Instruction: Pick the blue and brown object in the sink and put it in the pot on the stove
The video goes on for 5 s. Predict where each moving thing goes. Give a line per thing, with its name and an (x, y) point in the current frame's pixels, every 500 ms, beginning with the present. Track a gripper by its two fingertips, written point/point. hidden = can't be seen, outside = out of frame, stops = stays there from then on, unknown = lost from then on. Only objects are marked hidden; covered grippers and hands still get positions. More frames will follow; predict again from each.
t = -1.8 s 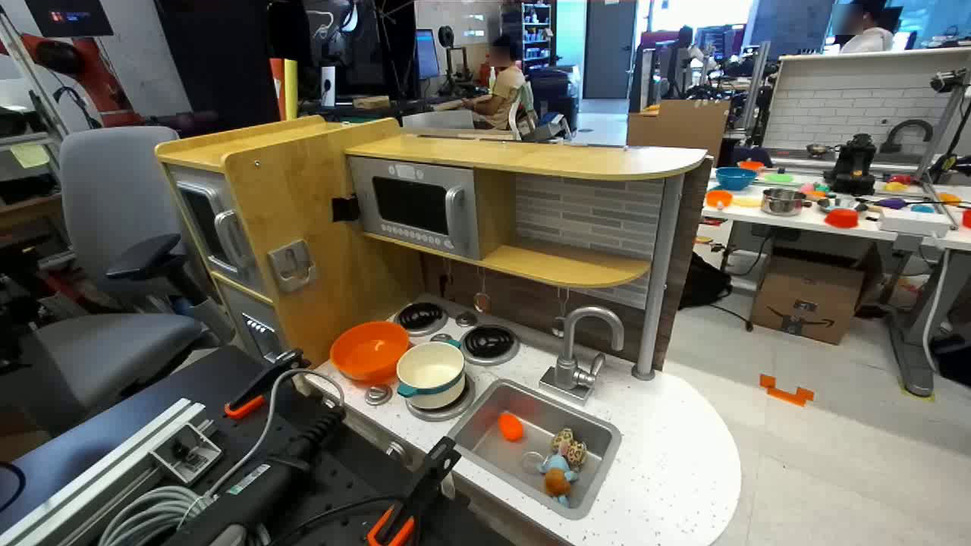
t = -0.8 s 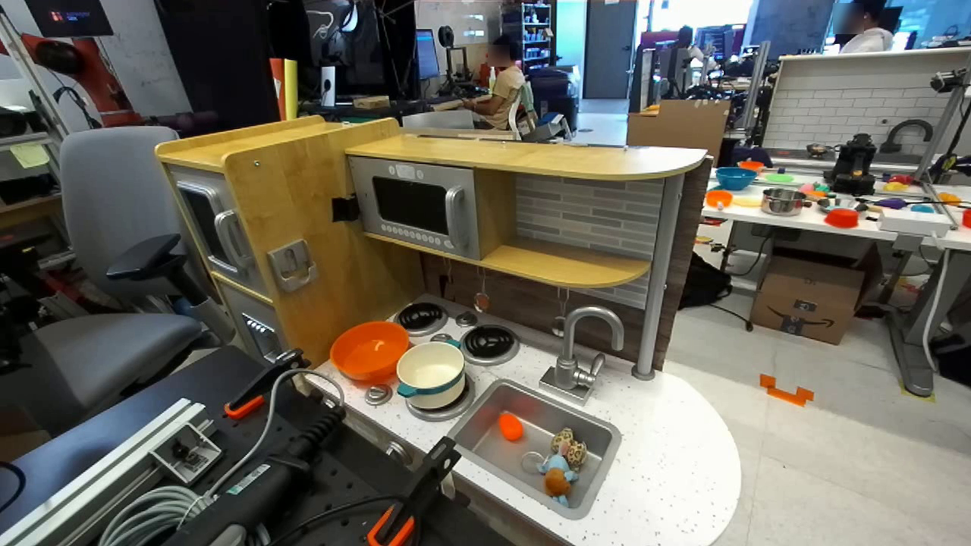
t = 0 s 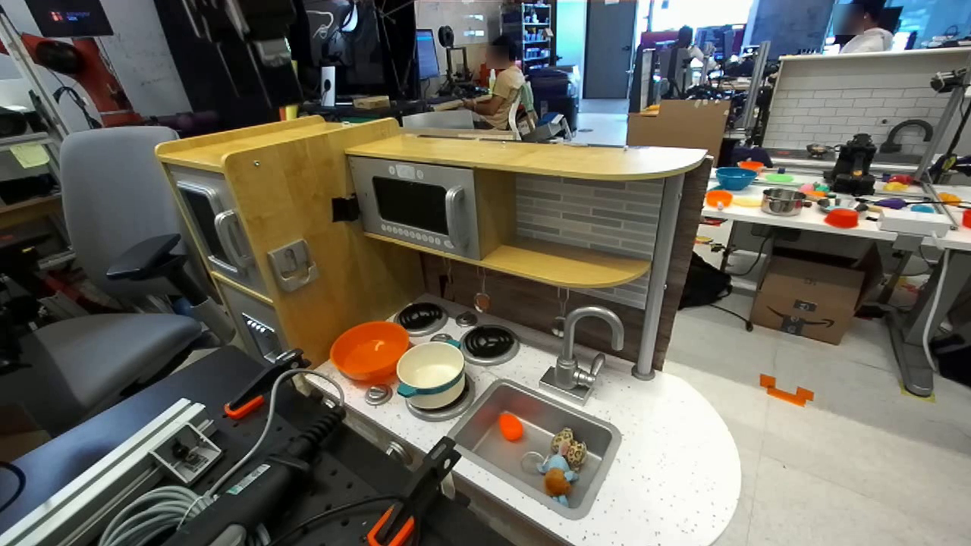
gripper: (291, 104)/(257, 97) (375, 234)/(338, 206) (429, 327)/(391, 291) (471, 371)/(433, 335) (494, 411)/(457, 377) (526, 410)/(486, 388) (547, 424)/(505, 410) (561, 436)/(519, 424) (557, 440)/(516, 429) (547, 444)/(506, 433) (545, 443)/(504, 434)

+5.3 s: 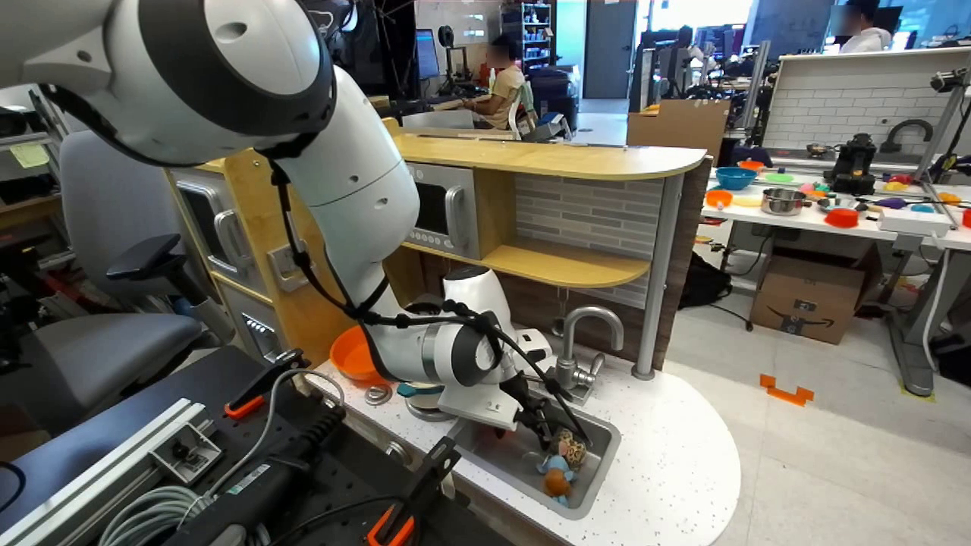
gripper: (545, 445)/(503, 435) (544, 466)/(501, 452) (556, 463)/(511, 446) (573, 473)/(525, 455) (578, 490)/(529, 470) (563, 482)/(516, 463) (567, 486)/(519, 465) (560, 487)/(511, 467) (562, 487)/(513, 468) (573, 493)/(523, 473) (564, 507)/(539, 498)

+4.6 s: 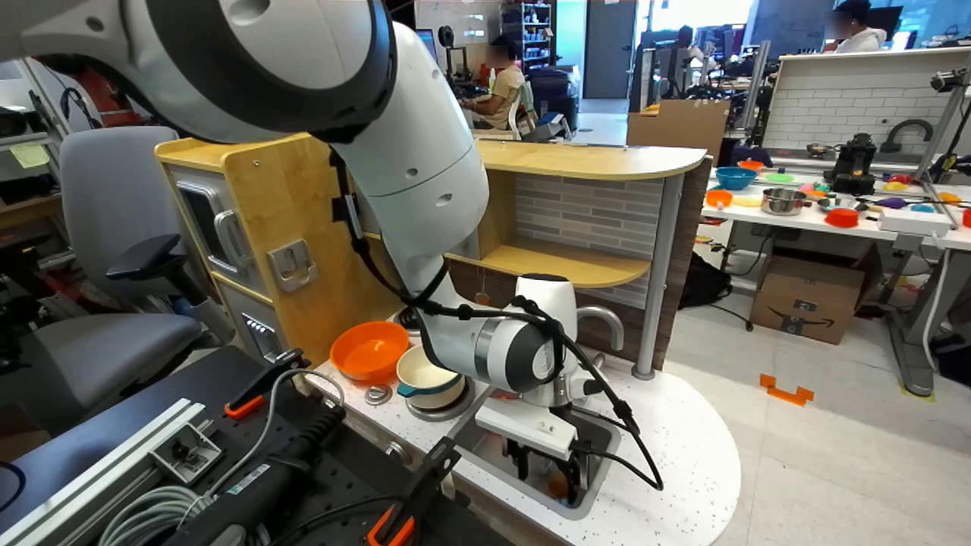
blue and brown plush toy: (558, 479) (554, 479) (535, 458) (501, 437) (453, 397) (427, 364) (426, 362) (425, 360) (428, 371) (429, 379) (429, 379)
gripper: (572, 499)/(525, 479) (563, 503)/(543, 496) (543, 465)/(542, 465) (499, 451)/(498, 451) (443, 408)/(442, 408) (411, 361)/(411, 361) (400, 360)/(400, 360) (410, 368)/(410, 368) (423, 369)/(416, 368) (436, 363)/(406, 358) (465, 366)/(420, 354)

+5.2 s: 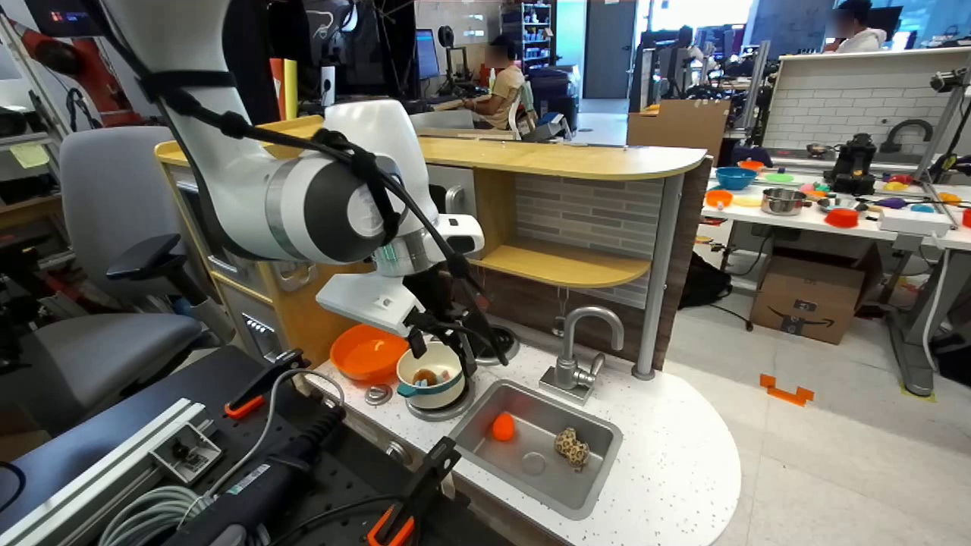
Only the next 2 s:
gripper: (469, 372)/(423, 356) (449, 381)/(401, 355) (413, 368)/(366, 340) (402, 362)/(354, 336) (401, 362)/(354, 336)

